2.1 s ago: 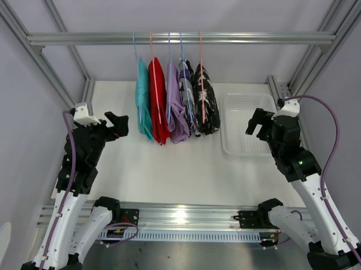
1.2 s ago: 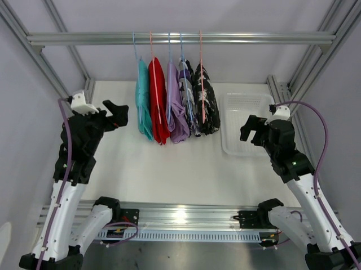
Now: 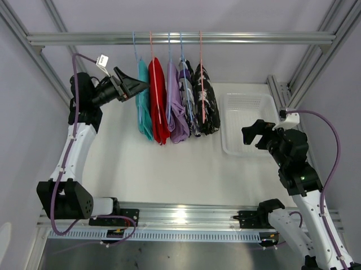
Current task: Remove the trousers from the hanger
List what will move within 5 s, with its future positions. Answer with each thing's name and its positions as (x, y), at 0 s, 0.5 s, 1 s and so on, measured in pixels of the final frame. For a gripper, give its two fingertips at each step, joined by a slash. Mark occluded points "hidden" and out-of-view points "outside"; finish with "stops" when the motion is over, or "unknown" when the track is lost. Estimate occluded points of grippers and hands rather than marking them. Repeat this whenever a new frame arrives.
teal trousers: (144, 101) (144, 101) (145, 100) (144, 92) (140, 93) (138, 110) (139, 119) stops
light blue wire hanger: (139, 80) (139, 80) (140, 78) (140, 70) (133, 73) (130, 96) (131, 109) (130, 112) stops
left gripper: (149, 84)/(147, 87) (152, 85)/(150, 87) (152, 84)/(151, 85) (152, 77)/(151, 79) (148, 81)/(147, 83) (146, 103)/(144, 104) (144, 115)/(143, 117) (143, 119)/(141, 120) (141, 118)/(139, 120) stops
right gripper: (246, 143)/(259, 148) (245, 143)/(258, 148) (245, 143)/(258, 147) (244, 143)/(257, 147) (244, 143)/(257, 147) (241, 144)/(254, 147) (220, 154)/(234, 159) (187, 168)/(202, 178) (157, 164)/(169, 177) (140, 148)/(151, 163) (132, 137)/(143, 152)

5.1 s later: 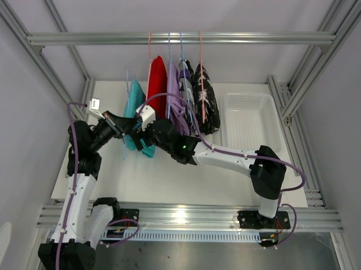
teal trousers: (139, 121) (137, 121) (136, 121) (135, 121) (134, 121) (134, 120) (133, 120) (129, 122) (128, 124) stops
light blue wire hanger: (128, 112) (124, 112) (122, 112) (120, 112) (119, 112) (119, 112) (118, 112) (113, 116) stops
red trousers: (157, 97) (157, 95) (156, 93) (156, 92) (154, 89) (155, 87) (157, 88) (156, 88) stops
pink wire hanger: (151, 78) (151, 76) (150, 76) (149, 75) (147, 74) (148, 73) (150, 73) (148, 73) stops
left gripper: (138, 119)/(137, 121) (134, 119)/(133, 120) (132, 119)/(131, 120) (129, 119)/(129, 120) (128, 119)/(127, 121) (128, 119)/(128, 121) (128, 119)/(128, 121) (126, 120)/(125, 122) (124, 120)/(124, 122) stops
right gripper: (130, 134)/(140, 150) (131, 137)/(141, 154) (129, 135)/(139, 151) (126, 133)/(136, 148) (125, 130)/(135, 144) (126, 128)/(136, 143) (126, 127)/(135, 143) (122, 127)/(130, 141) (120, 128)/(130, 141) (117, 127)/(127, 138) (120, 128)/(127, 134)

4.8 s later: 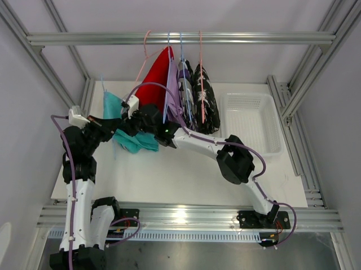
teal trousers: (127, 124) (130, 128) (134, 132) (141, 140) (140, 141) (139, 140) (139, 140) (139, 140) (140, 142) (144, 152) (144, 155)
light blue wire hanger: (109, 116) (112, 115) (116, 115) (124, 117) (124, 122) (125, 122) stops
red trousers: (154, 86) (155, 87) (156, 89) (157, 91) (157, 91) stops
pink wire hanger: (146, 71) (147, 72) (149, 73) (150, 75) (151, 75) (151, 75) (151, 75) (151, 75) (151, 75) (152, 76) (155, 76)
left gripper: (122, 119)/(122, 121) (123, 119)/(122, 121) (124, 120)/(124, 122) (132, 125)/(131, 126) (134, 129)/(134, 131) (135, 129)/(135, 131) (136, 130)/(135, 131) (136, 130)/(136, 132) (136, 131)/(136, 132) (135, 131)/(134, 133) (133, 132)/(133, 134)
right gripper: (118, 127)/(126, 134) (123, 130)/(129, 135) (130, 134)/(133, 137) (141, 143)/(144, 146) (140, 150)/(144, 155) (133, 153)/(140, 167) (129, 148)/(139, 163) (128, 146)/(136, 158) (133, 144)/(136, 148) (139, 142)/(142, 145) (150, 140)/(152, 142)

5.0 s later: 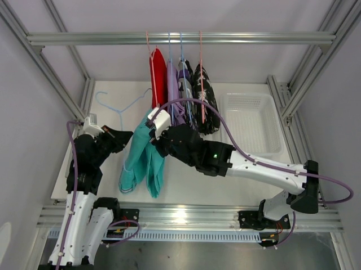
teal trousers: (144, 155) (166, 128) (228, 131) (244, 136) (266, 140) (272, 147) (280, 149) (267, 143) (268, 136) (283, 135) (271, 138)
light blue wire hanger: (127, 123) (129, 124) (128, 125) (128, 125) (128, 125) (129, 125) (129, 125) (130, 125) (131, 125) (133, 126) (135, 127)
left gripper: (133, 132)/(133, 134) (134, 133)/(134, 134) (134, 133)/(133, 134) (134, 133)/(133, 135) (134, 133)/(134, 135) (135, 133)/(134, 135) (136, 133)/(135, 135) (137, 133)/(136, 135) (138, 134)/(138, 135) (140, 134)/(139, 135) (142, 135)/(142, 137)
right gripper: (150, 140)/(152, 142) (184, 119)/(186, 122) (248, 126)/(250, 130) (269, 136)/(270, 139) (289, 142)/(291, 146) (297, 148)/(298, 151) (293, 147)/(295, 150) (278, 135)/(280, 138) (278, 119)/(279, 121) (291, 123)/(294, 125) (270, 114)/(272, 116)

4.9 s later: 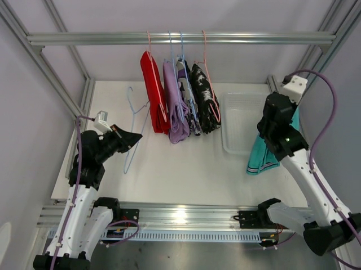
teal trousers: (272, 139) (265, 134) (260, 124) (255, 116) (253, 111) (251, 105) stops
light blue wire hanger: (135, 127) (136, 127) (136, 127) (137, 127) (137, 128) (138, 128) (138, 128) (137, 128) (135, 126) (130, 121) (121, 103)
white plastic basket: (251, 124) (251, 123) (251, 114) (253, 107) (255, 102) stops
left gripper: (142, 135)/(142, 137) (143, 135)/(142, 137) (143, 136)/(143, 137) (144, 136)/(143, 138) (145, 136)/(145, 138) (146, 137)/(145, 138) (145, 137)/(145, 138) (145, 136)/(144, 138) (143, 135)/(142, 137) (138, 131)/(137, 133) (130, 113)/(130, 116)
right gripper: (272, 115)/(274, 117) (258, 109)/(261, 110) (245, 101)/(247, 102) (236, 94)/(240, 95) (235, 88)/(245, 89) (236, 80)/(262, 81) (241, 81)/(268, 85) (248, 97)/(266, 101) (243, 112)/(256, 115) (237, 110)/(249, 115) (227, 130)/(238, 134)

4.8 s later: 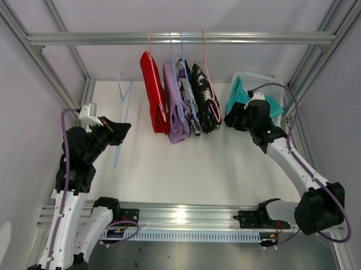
light blue wire hanger: (122, 114) (120, 81) (125, 70) (126, 76) (127, 75) (130, 74) (128, 74) (127, 74) (127, 74) (128, 74) (130, 74)
left gripper: (131, 124)/(130, 126) (129, 93)/(128, 95) (133, 80)/(132, 81) (134, 86)/(133, 89) (137, 85)/(135, 89) (151, 78)/(148, 82) (157, 81)/(155, 84) (162, 79)/(160, 81) (165, 77)/(164, 79) stops
right gripper: (226, 124)/(237, 129) (230, 140)/(240, 143) (228, 143)/(238, 146) (227, 145)/(237, 148) (227, 147)/(237, 149) (227, 147)/(237, 150) stops

